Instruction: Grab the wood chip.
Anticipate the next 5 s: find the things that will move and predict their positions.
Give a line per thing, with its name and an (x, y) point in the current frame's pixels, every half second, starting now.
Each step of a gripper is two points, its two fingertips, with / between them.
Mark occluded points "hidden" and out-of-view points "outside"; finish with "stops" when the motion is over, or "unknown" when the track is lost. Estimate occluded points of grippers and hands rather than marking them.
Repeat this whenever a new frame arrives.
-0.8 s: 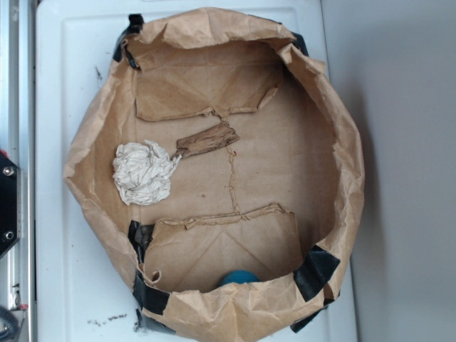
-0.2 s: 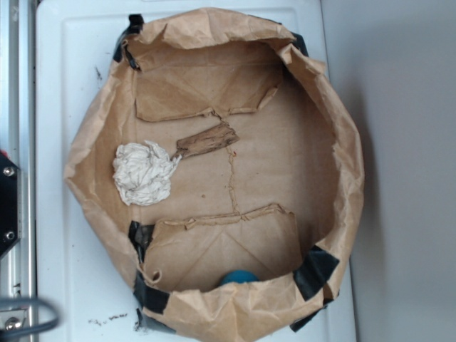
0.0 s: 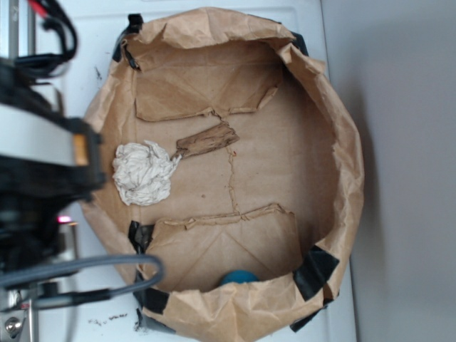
brown wood chip: (207, 140) (207, 140) (207, 140) hidden (207, 140) hidden hidden hidden (197, 157) stops
crumpled white paper ball: (144, 172) hidden hidden (144, 172) (144, 172) (144, 172) (144, 172) (141, 179) (140, 183) stops
robot's right gripper: (60, 134)/(66, 231) (144, 137)/(149, 219) (154, 128)/(164, 206) (185, 97)/(216, 155) (200, 99)/(230, 153) (221, 111)/(246, 163) (226, 125)/(240, 156) (220, 129)/(232, 157) (203, 127)/(211, 145) (195, 121)/(204, 141) (203, 115)/(219, 164)

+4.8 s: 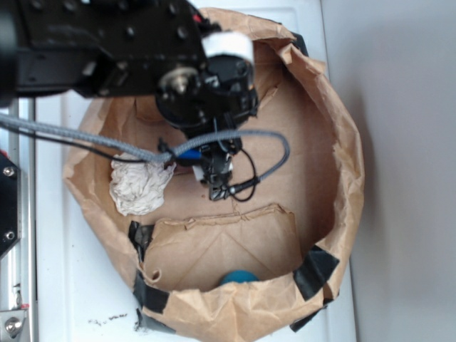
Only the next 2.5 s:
brown wood chip: (197, 157) (197, 157) (197, 154) (195, 152) (187, 155) (181, 155)
crumpled white paper ball: (140, 183) (140, 183) (140, 183) (140, 185) (137, 197) (145, 185)
robot's right gripper: (203, 117)/(216, 154) (204, 115)/(222, 171) (209, 120)/(225, 168) (213, 123)/(225, 155) (206, 128)/(218, 161) (205, 117)/(220, 154)

